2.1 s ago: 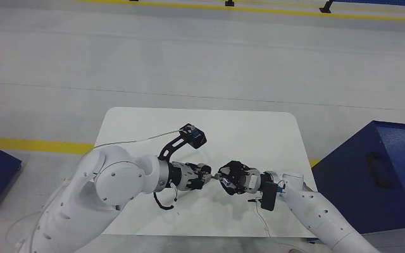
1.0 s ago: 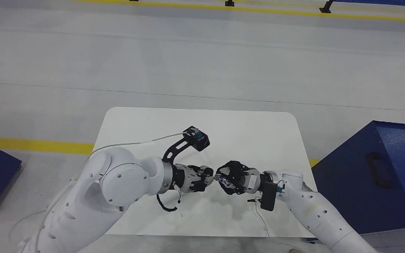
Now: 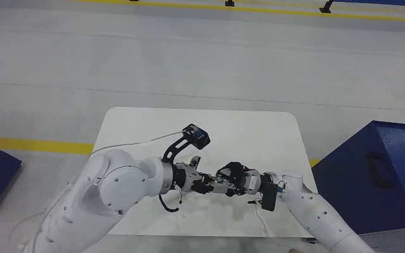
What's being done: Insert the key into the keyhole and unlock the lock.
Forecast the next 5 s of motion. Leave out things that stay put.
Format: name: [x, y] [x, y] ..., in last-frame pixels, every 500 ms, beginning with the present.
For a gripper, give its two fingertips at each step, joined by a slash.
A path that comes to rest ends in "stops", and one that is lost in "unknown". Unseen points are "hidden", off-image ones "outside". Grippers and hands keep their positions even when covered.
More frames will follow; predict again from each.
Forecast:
small silver key: [213, 178] [212, 163] [212, 163] [213, 162] [215, 159] [216, 159] [217, 159] [219, 160] [220, 160] [219, 163] [216, 173]
black fabric-covered chain lock: [231, 181] [229, 175] [228, 175] [228, 175] [228, 174] [229, 174] [230, 174] [233, 174] [236, 173] [236, 174] [232, 184]
robot's left gripper: [200, 165]/[230, 190] [192, 147]/[224, 173] [197, 130]/[207, 130] [197, 118]/[197, 118] [208, 134]/[208, 134] [216, 144]/[216, 144] [221, 149]/[221, 149] [212, 139]/[212, 137] [201, 159]/[213, 136] [192, 160]/[217, 150] [189, 168]/[215, 166]
robot's right gripper: [220, 178]/[220, 176] [221, 168]/[221, 166] [221, 168]/[221, 166] [221, 167]/[222, 165] [222, 166]/[223, 164] [222, 166]/[223, 164] [223, 166]/[223, 164] [225, 166]/[226, 164] [224, 167]/[224, 164] [226, 167]/[226, 165] [223, 177]/[223, 175]

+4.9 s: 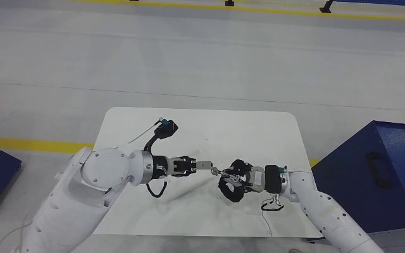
small silver key: [216, 171] [213, 178] [212, 179] [211, 180] [212, 183] [212, 186] [212, 187] [212, 187] [211, 187] stops
black fabric-covered chain lock: [232, 183] [230, 186] [229, 188] [228, 191] [227, 195] [227, 198] [227, 201] [227, 201] [226, 202] [223, 204] [222, 205]
robot's left gripper: [185, 166]/[213, 164] [201, 171]/[218, 169] [211, 174]/[212, 174] [212, 176]/[212, 176] [213, 180]/[213, 181] [214, 182]/[215, 182] [199, 177]/[226, 185] [200, 187]/[221, 186] [214, 187]/[214, 187] [214, 189]/[214, 189] [214, 190]/[214, 190]
robot's right gripper: [224, 175]/[224, 173] [220, 180]/[221, 178] [219, 181]/[219, 179] [218, 186]/[218, 183] [216, 191]/[216, 188] [217, 193]/[217, 191] [217, 193]/[217, 191] [217, 193]/[217, 191] [217, 193]/[217, 191] [212, 197]/[211, 195] [210, 195]/[210, 193]

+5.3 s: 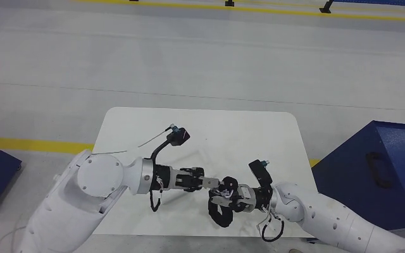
small silver key: [209, 183] [209, 182] [210, 185] [210, 184] [210, 183] [211, 183] [212, 183] [216, 179] [219, 177] [220, 177] [218, 171]
black fabric-covered chain lock: [221, 205] [222, 202] [224, 201] [224, 200] [225, 198] [226, 196] [227, 194] stops
robot's left gripper: [206, 179]/[221, 183] [186, 164]/[210, 172] [208, 166]/[209, 166] [215, 175]/[215, 175] [210, 168]/[210, 168] [205, 167]/[200, 149] [212, 163]/[212, 163] [221, 172]/[221, 171] [216, 165]/[216, 164] [212, 180]/[210, 149] [202, 168]/[212, 143]
robot's right gripper: [211, 196]/[210, 194] [212, 194]/[211, 192] [213, 195]/[213, 193] [213, 195]/[212, 193] [213, 186]/[212, 184] [215, 190]/[215, 188] [214, 190]/[214, 188] [217, 186]/[217, 184] [220, 185]/[220, 183] [220, 186]/[220, 183] [218, 182]/[218, 180]

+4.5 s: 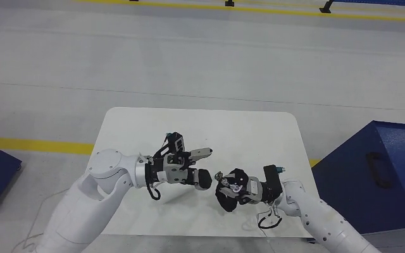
black fabric-covered chain lock: [228, 192] [227, 191] [225, 191] [225, 193] [227, 194] [228, 195] [231, 195] [233, 194] [233, 198] [232, 201] [234, 204]
robot's left gripper: [212, 180]/[210, 149] [202, 168]/[212, 143] [194, 165]/[211, 150] [207, 170]/[221, 170] [218, 169]/[218, 169] [219, 173]/[219, 173] [219, 174]/[219, 174] [217, 172]/[223, 171] [206, 171]/[223, 164] [216, 172]/[216, 172] [214, 179]/[214, 178]
robot's right gripper: [220, 186]/[220, 183] [218, 182]/[218, 180] [217, 181]/[217, 179] [216, 181]/[216, 179] [217, 183]/[216, 181] [215, 185]/[214, 183] [220, 185]/[220, 184] [220, 184]/[219, 183] [216, 191]/[215, 190] [215, 192]/[215, 191] [219, 194]/[218, 194]

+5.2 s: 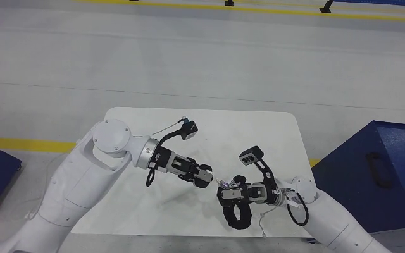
small silver key: [215, 180] [225, 168] [233, 169] [235, 163] [229, 171] [230, 176] [231, 178] [231, 177] [233, 174] [237, 170] [240, 165]
black fabric-covered chain lock: [236, 206] [243, 204] [239, 199] [233, 195] [229, 201] [230, 208] [233, 212] [235, 209] [237, 206] [240, 200] [244, 194]
robot's left gripper: [214, 179]/[214, 179] [216, 184]/[216, 184] [216, 176]/[217, 176] [218, 174]/[218, 174] [208, 164]/[220, 152] [207, 176]/[227, 153] [219, 185]/[235, 172] [227, 179]/[236, 170] [231, 182]/[241, 169] [223, 167]/[239, 146] [221, 166]/[238, 144]
robot's right gripper: [221, 194]/[219, 195] [231, 195]/[229, 195] [225, 187]/[225, 187] [217, 183]/[217, 183] [210, 199]/[210, 198] [212, 205]/[212, 204] [217, 209]/[216, 209] [218, 208]/[218, 208] [219, 199]/[219, 199] [216, 193]/[216, 193] [216, 187]/[216, 187]

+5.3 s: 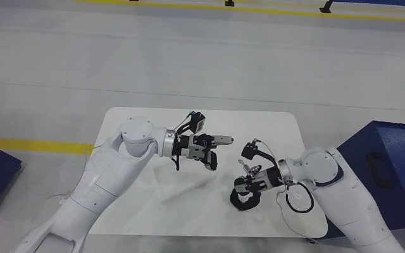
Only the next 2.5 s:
small silver key: [242, 163] [254, 161] [254, 154] [249, 151] [244, 154] [242, 164]
black fabric-covered chain lock: [246, 190] [271, 178] [273, 171] [266, 172] [259, 174] [256, 178]
robot's left gripper: [220, 163]/[233, 138] [220, 163]/[233, 138] [220, 163]/[233, 138] [215, 158]/[227, 132] [212, 155]/[215, 128] [212, 155]/[215, 128]
robot's right gripper: [234, 190]/[234, 190] [271, 178]/[271, 177] [267, 159]/[267, 158] [263, 158]/[263, 158] [260, 157]/[260, 156] [250, 177]/[251, 177]

